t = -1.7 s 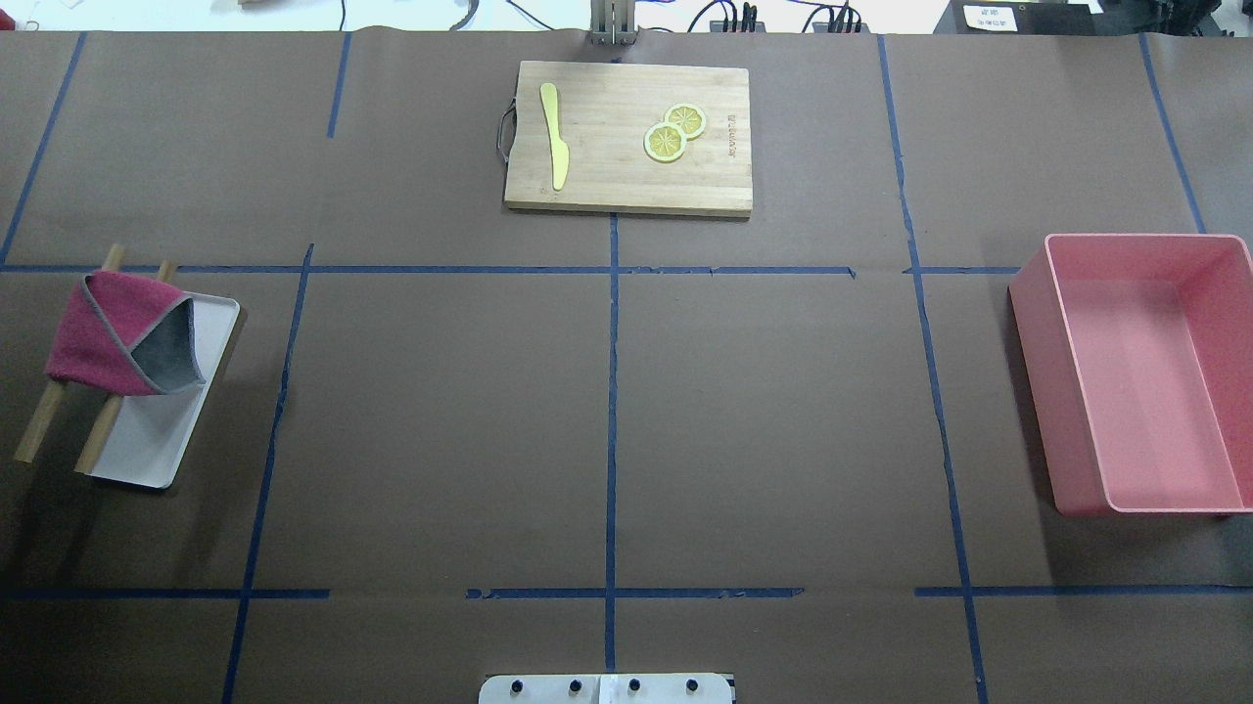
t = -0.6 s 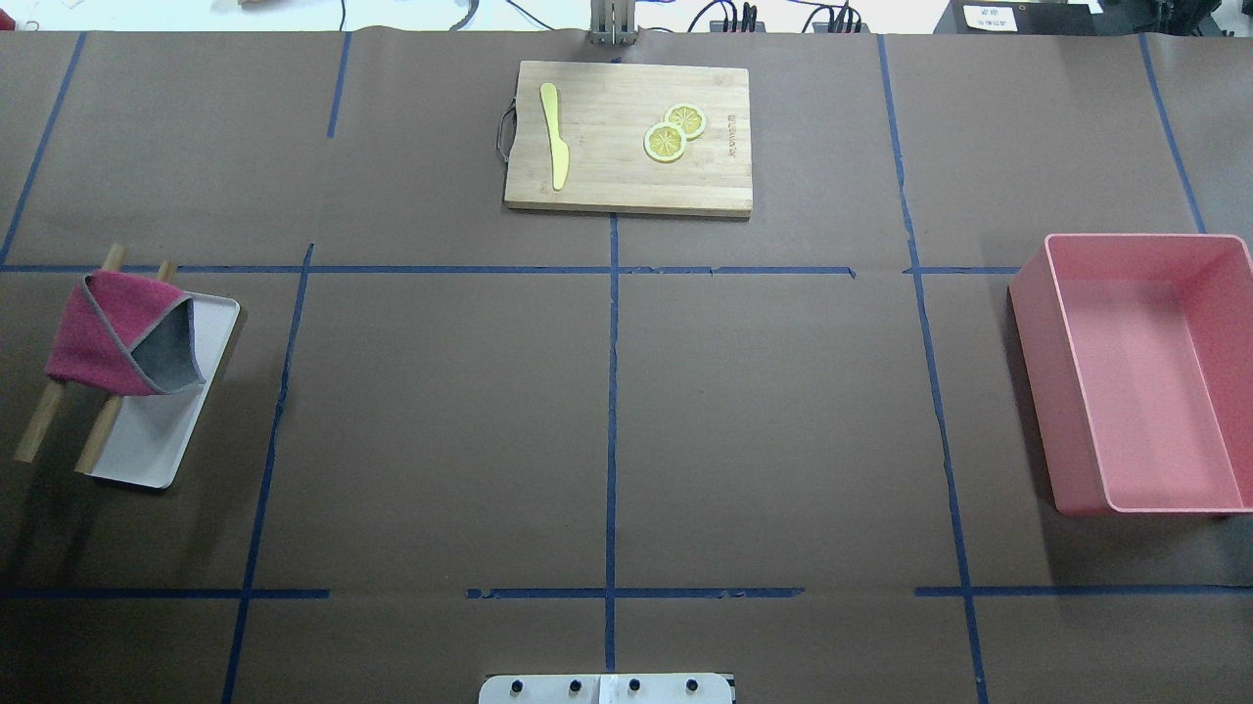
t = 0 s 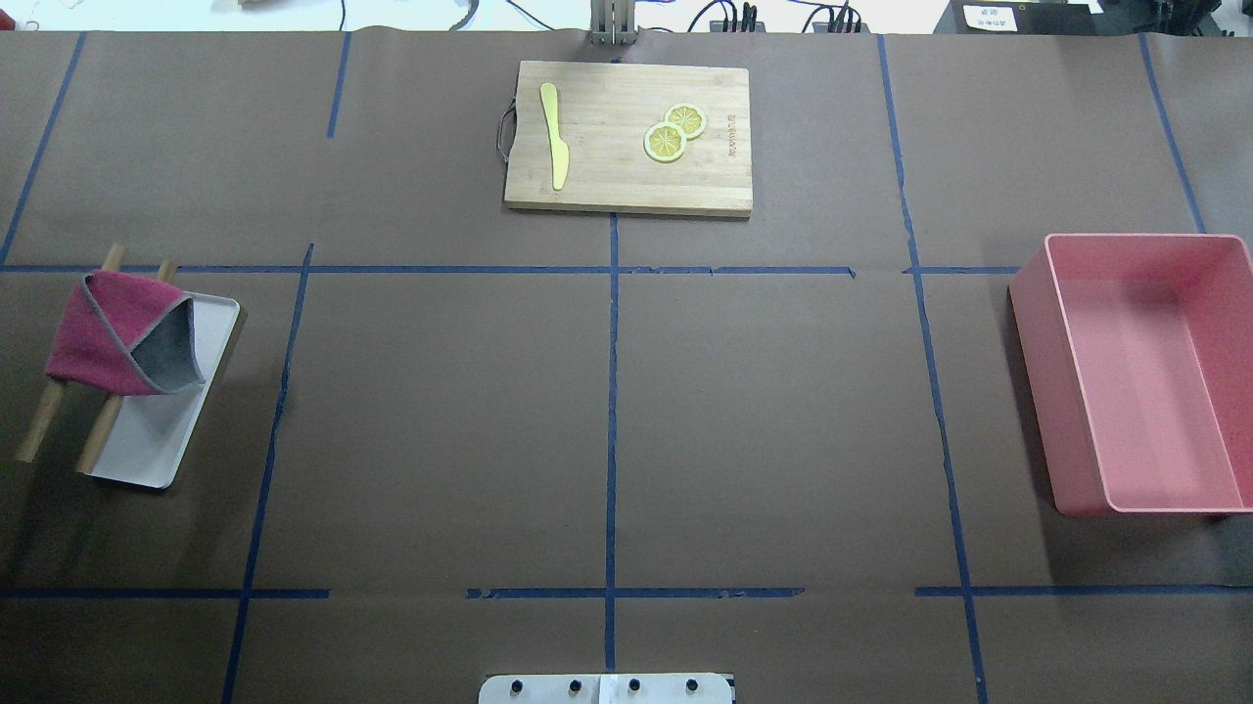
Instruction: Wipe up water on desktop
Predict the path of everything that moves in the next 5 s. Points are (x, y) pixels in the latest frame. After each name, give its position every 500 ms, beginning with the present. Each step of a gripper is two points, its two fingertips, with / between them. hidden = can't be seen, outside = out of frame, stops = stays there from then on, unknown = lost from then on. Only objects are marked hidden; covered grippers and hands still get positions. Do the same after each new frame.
pink and grey cloth: (125, 334) (125, 334) (125, 334) (125, 334) (124, 333) (102, 304) (79, 276) (106, 187) (233, 190) (368, 204) (448, 235)
robot's left gripper: outside outside/(4, 267) (16, 312)/(85, 307) (36, 319)/(97, 314) (60, 321)/(91, 318) (71, 320)/(73, 320) (30, 273)/(32, 273) (48, 159)/(50, 158) (176, 151)/(179, 150) (349, 196)/(351, 195) (427, 202)/(429, 201)
robot's right gripper: outside outside outside outside outside outside outside outside (1136, 179)/(1208, 177) (943, 175)/(1017, 164) (772, 255)/(838, 224)

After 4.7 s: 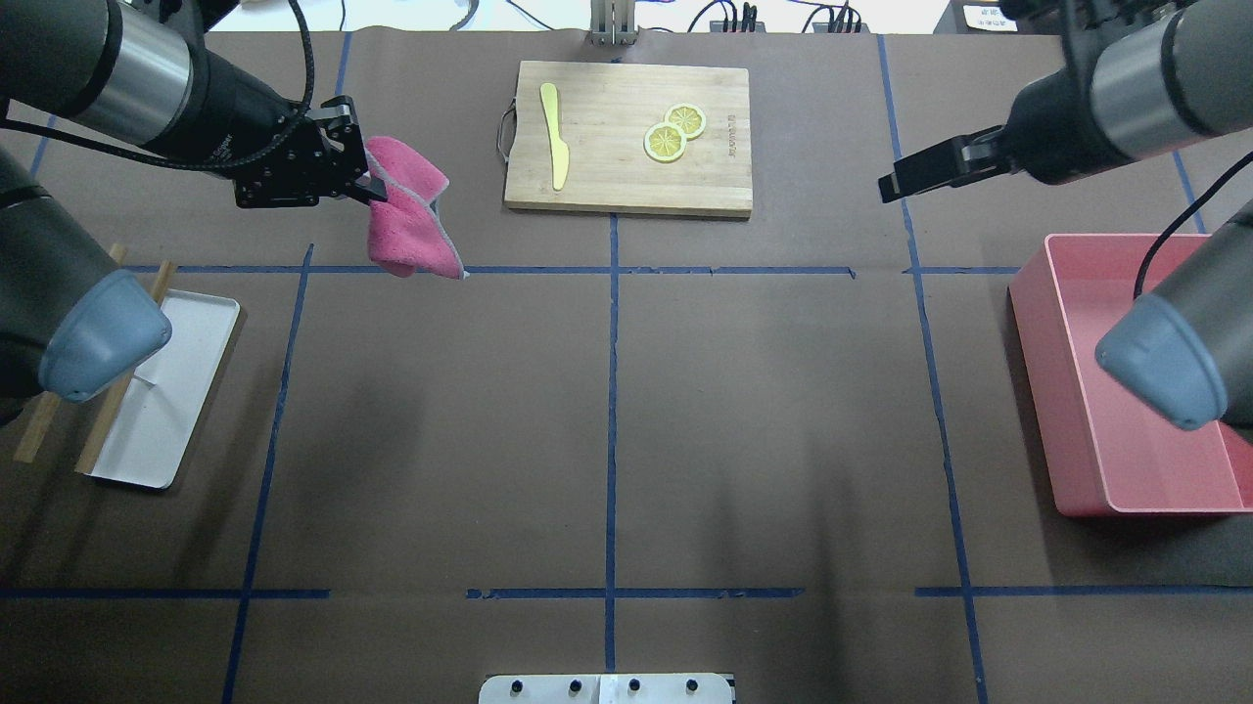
pink and grey cloth: (409, 209) (465, 246) (522, 283) (571, 315) (587, 326) (597, 335) (597, 339) (590, 349) (587, 363) (590, 361) (642, 378)
robot's left gripper: (378, 195)/(380, 193) (447, 215)/(449, 214) (522, 254)/(524, 252) (550, 294)/(552, 293) (571, 307)/(573, 305) (579, 316)/(581, 314) (584, 322)/(587, 320) (590, 324)/(592, 322) (585, 328)/(601, 316) (548, 333)/(616, 281) (491, 255)/(559, 196)
robot's right gripper: (883, 194)/(956, 176) (724, 283)/(790, 246) (604, 363)/(674, 313) (584, 379)/(654, 323) (578, 390)/(647, 334) (571, 406)/(639, 349) (570, 404)/(622, 360) (589, 383)/(593, 379) (590, 382)/(593, 380) (591, 380)/(594, 378) (625, 380)/(628, 378)

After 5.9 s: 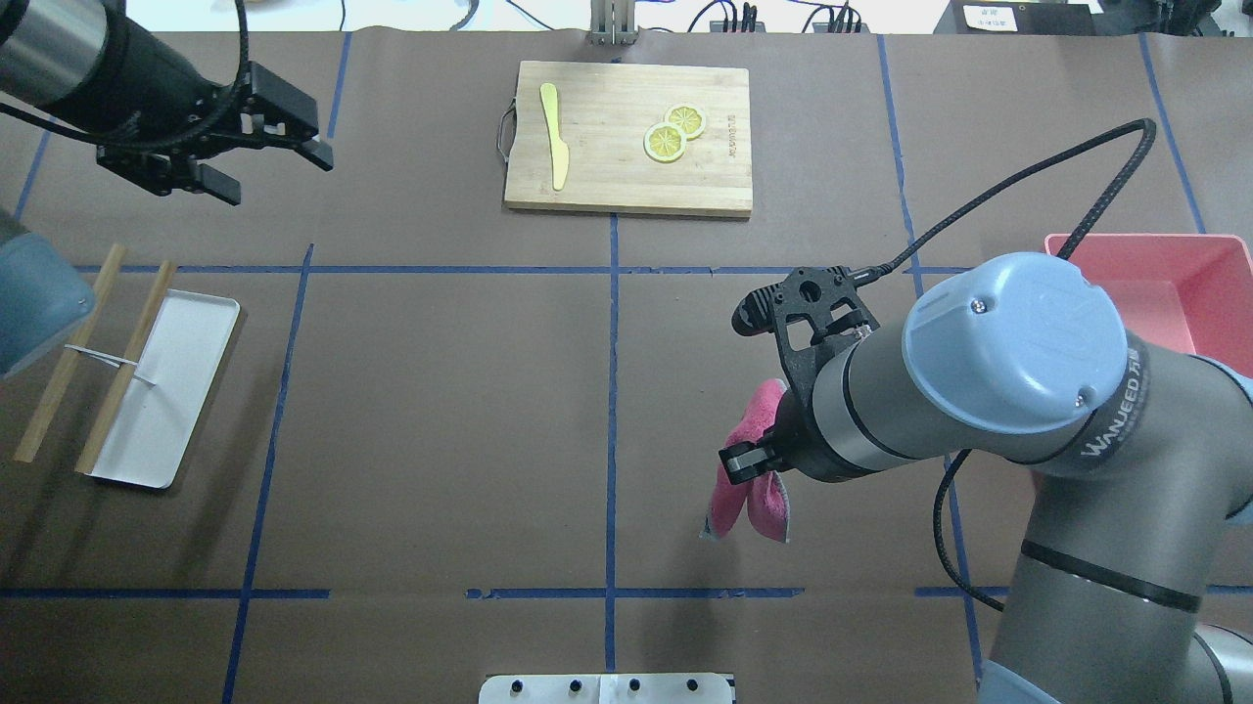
pink and grey cloth: (756, 467) (763, 466) (784, 441) (837, 369) (890, 326) (844, 391) (796, 455) (756, 469) (782, 396) (809, 325) (833, 310)
robot's left gripper: (243, 193)/(327, 161) (122, 216)/(209, 195) (94, 229)/(181, 209) (75, 243)/(164, 222) (48, 243)/(139, 224) outside/(15, 226) outside outside outside outside outside
robot's right gripper: (755, 461)/(759, 459) (771, 471)/(774, 471) (790, 406)/(793, 406) (856, 324)/(859, 324) (906, 287)/(909, 287) (860, 331)/(863, 330) (765, 427)/(768, 427) (725, 440)/(728, 440) (769, 361)/(771, 361) (808, 286)/(811, 286) (827, 281)/(831, 281)

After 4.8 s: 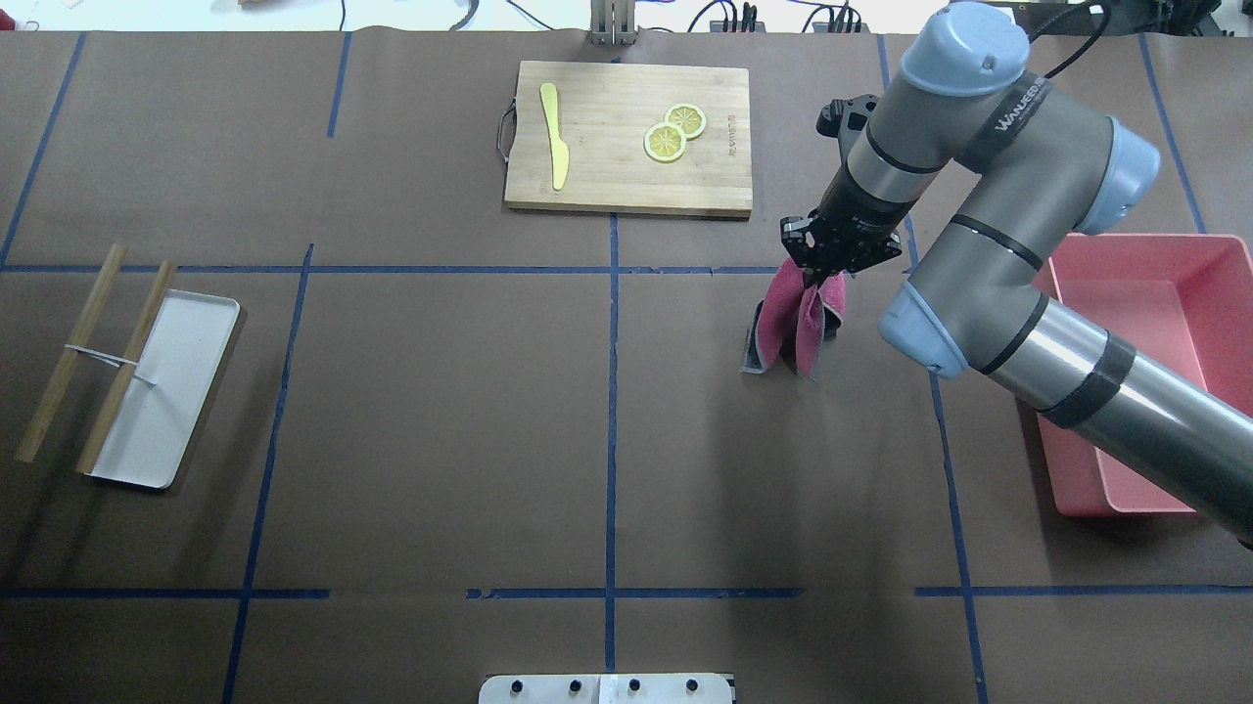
pink and grey cloth: (795, 317) (887, 299) (1062, 292) (1178, 290) (1195, 305) (1133, 340) (1110, 352) stops
robot's right gripper: (809, 284)/(812, 284) (901, 263)/(905, 264) (1101, 257)/(1105, 257) outside outside (1251, 259)/outside outside outside outside outside outside

